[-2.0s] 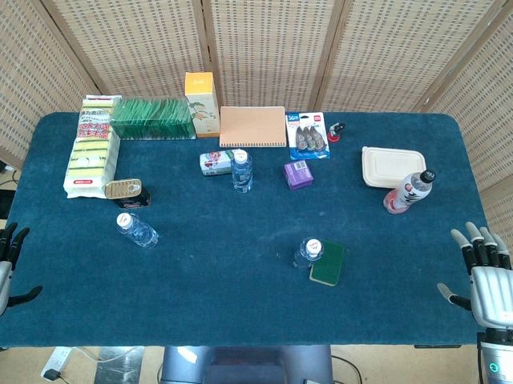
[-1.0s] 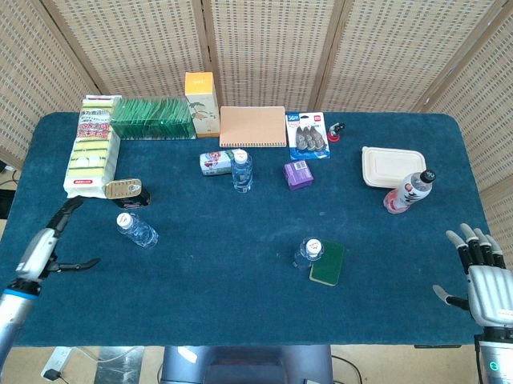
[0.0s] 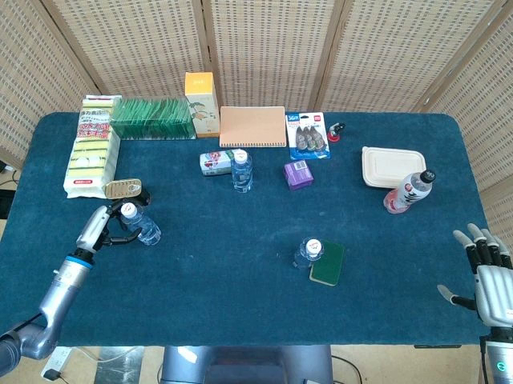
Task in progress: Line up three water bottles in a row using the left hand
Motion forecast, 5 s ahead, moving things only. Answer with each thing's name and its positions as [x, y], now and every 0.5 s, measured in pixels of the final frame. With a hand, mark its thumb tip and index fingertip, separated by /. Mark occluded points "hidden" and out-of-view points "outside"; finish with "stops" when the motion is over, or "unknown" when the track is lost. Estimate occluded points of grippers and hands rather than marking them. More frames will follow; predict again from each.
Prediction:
clear water bottle with white cap: [141, 225] [152, 231] [193, 243] [247, 251] [265, 252] stops
left robot hand: [141, 230]/[139, 200] [152, 239]/[154, 211] [194, 255]/[204, 230] [247, 265]/[260, 241] [264, 266]/[277, 242] [261, 266]/[274, 238] [248, 263]/[261, 217] [201, 230]/[199, 175] [196, 194]/[182, 138] [216, 208]/[204, 154] [238, 197]/[225, 146]
right robot hand: [438, 286]/[454, 232] [438, 286]/[453, 231] [438, 285]/[454, 232] [442, 284]/[459, 231] [447, 282]/[465, 229] [446, 283]/[464, 229] [444, 284]/[461, 231] [438, 285]/[452, 232] [434, 286]/[446, 232] [430, 286]/[442, 233] [438, 285]/[452, 232]

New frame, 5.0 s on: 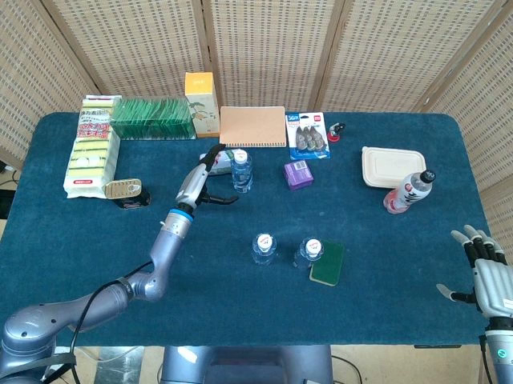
clear water bottle with white cap: [242, 171] [242, 171] [245, 171] [243, 178] [203, 203] [200, 231] [221, 246] stops
left robot hand: [238, 197]/[225, 146] [246, 186]/[235, 142] [246, 177]/[239, 148] [243, 182]/[238, 155] [201, 211]/[205, 185] [196, 240]/[204, 213] [216, 254]/[227, 229] [220, 251]/[231, 226] [222, 254]/[233, 230] [219, 253]/[228, 210] [213, 258]/[220, 206]
right robot hand: [438, 285]/[452, 232] [441, 283]/[457, 231] [442, 281]/[458, 228] [444, 271]/[465, 218] [435, 274]/[455, 221] [427, 276]/[443, 222] [428, 278]/[444, 224] [430, 278]/[446, 224] [430, 278]/[446, 224] [430, 278]/[445, 225] [427, 280]/[442, 226]

